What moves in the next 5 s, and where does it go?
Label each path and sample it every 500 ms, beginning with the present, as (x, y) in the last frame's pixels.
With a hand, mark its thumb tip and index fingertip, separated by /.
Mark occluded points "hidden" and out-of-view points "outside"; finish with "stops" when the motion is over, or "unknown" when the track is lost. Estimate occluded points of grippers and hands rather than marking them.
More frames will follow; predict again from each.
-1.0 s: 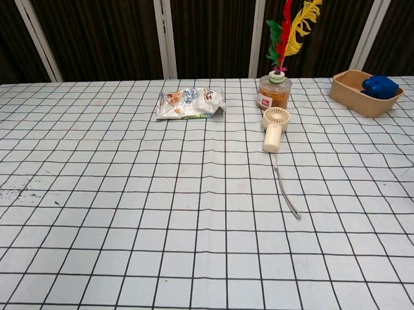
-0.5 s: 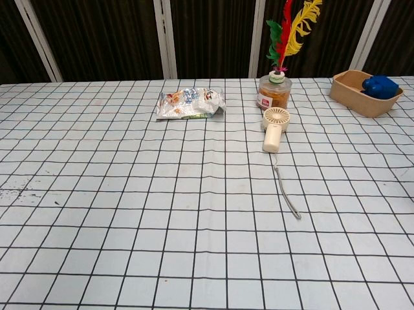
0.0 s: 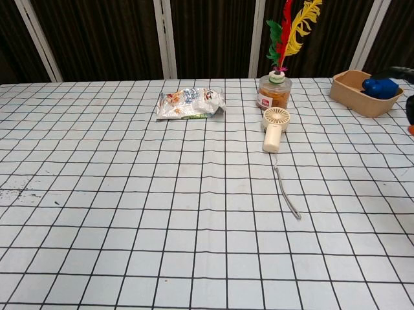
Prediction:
five-fingered robot hand: (409, 128)/(371, 78) (318, 126)/(285, 107) (302, 135)/(275, 119) (304, 136)/(278, 120) (303, 138)/(279, 123) (301, 140)/(276, 125) (302, 146)/(277, 126) (303, 147)/(277, 127) (304, 146)/(277, 127) (317, 140)/(290, 122) (386, 135)/(356, 100)

